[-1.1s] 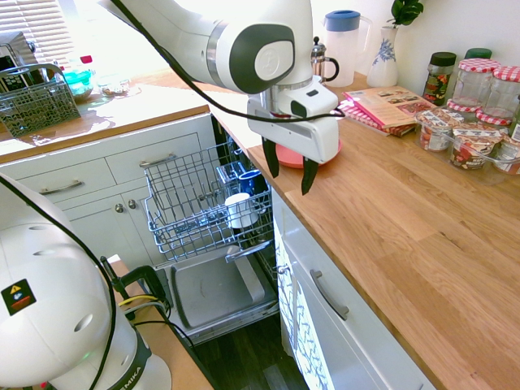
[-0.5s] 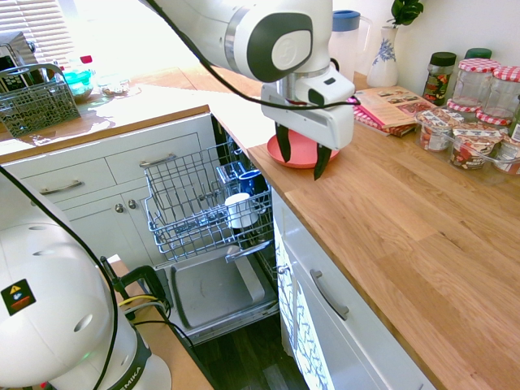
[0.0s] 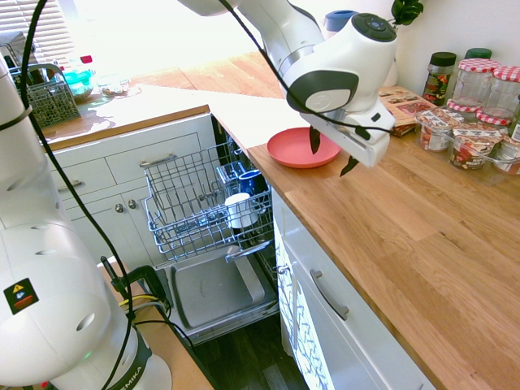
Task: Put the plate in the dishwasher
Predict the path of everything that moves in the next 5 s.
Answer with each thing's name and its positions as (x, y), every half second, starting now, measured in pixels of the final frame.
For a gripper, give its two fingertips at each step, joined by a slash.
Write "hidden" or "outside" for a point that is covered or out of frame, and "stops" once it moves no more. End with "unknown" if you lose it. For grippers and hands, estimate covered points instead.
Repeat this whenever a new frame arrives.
red plate: (304, 147) (304, 147) (299, 146) (294, 144) (290, 137) (273, 137) (236, 150) (198, 162) (188, 174) (184, 185) (181, 195)
robot gripper: (314, 154)/(340, 175) (314, 141)/(341, 161) (315, 145)/(332, 158) (316, 152)/(322, 157) (317, 137)/(321, 141) (295, 126)/(299, 129) (246, 132)/(250, 133) (196, 138)/(201, 137) (183, 145)/(188, 142) (178, 152)/(184, 148) (175, 158)/(180, 153)

